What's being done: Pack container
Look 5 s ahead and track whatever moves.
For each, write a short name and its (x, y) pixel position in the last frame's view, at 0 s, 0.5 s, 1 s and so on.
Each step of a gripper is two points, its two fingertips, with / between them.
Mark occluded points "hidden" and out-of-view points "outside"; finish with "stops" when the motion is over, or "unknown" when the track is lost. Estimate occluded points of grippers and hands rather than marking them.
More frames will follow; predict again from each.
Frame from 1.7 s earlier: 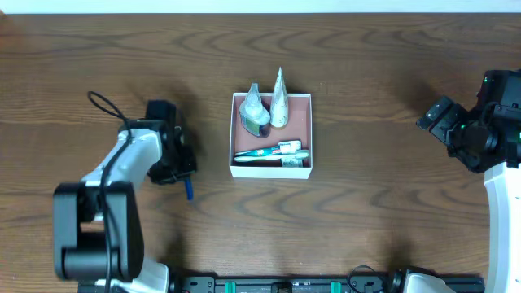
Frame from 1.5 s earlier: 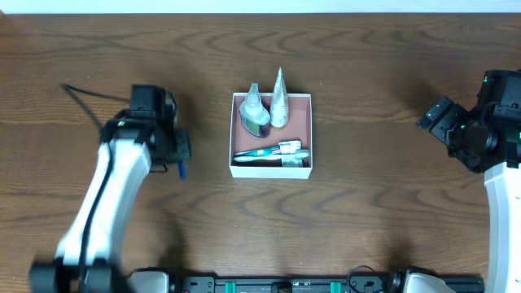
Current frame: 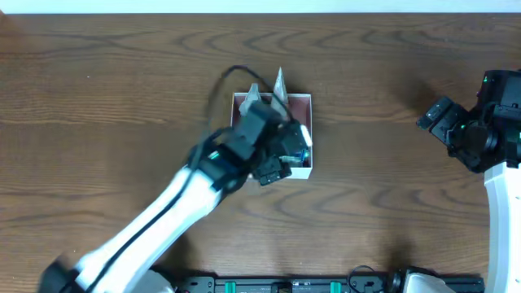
left gripper: (282, 161)/(282, 146) (205, 166)/(202, 159) (159, 168)/(154, 167) (159, 168)/(154, 167) (159, 168)/(154, 167) (159, 168)/(154, 167) (159, 168)/(154, 167) (158, 170)/(154, 169) (157, 179)/(152, 178) (160, 185)/(156, 185) (171, 189)/(166, 189)
right gripper: (422, 121)/(419, 125) (422, 121)/(419, 125) (422, 121)/(419, 125) (421, 138)/(417, 142) (432, 162)/(428, 165) (425, 173)/(421, 175) (413, 180)/(409, 182) (404, 186)/(400, 187) stops

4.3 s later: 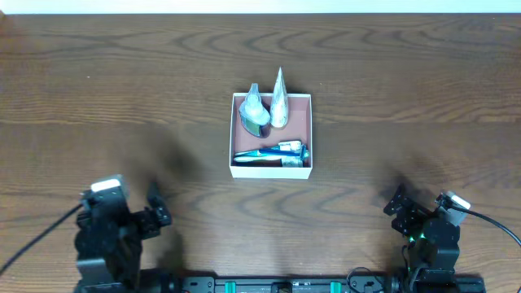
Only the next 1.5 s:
left gripper: (156, 184)/(151, 183) (167, 188)/(162, 187) (177, 192)/(173, 191) (187, 195)/(183, 195)

